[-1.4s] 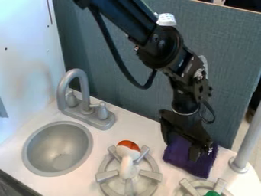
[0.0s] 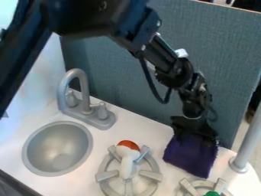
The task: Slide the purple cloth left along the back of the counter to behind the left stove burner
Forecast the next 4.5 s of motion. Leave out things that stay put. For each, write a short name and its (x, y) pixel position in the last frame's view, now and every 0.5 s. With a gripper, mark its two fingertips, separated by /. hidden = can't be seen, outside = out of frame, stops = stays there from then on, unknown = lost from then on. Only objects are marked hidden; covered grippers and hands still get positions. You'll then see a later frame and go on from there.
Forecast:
purple cloth: (190, 153) (190, 153) (190, 153) (179, 145) (164, 135) (155, 132) (148, 132) (142, 132) stops
black robot gripper: (179, 142)/(203, 152) (177, 145)/(201, 156) (175, 147)/(198, 159) (164, 140)/(186, 151) (150, 131)/(170, 141) (141, 124)/(160, 134) (132, 117)/(152, 127) (123, 112)/(144, 121) (109, 125)/(128, 140) (107, 151)/(124, 171)

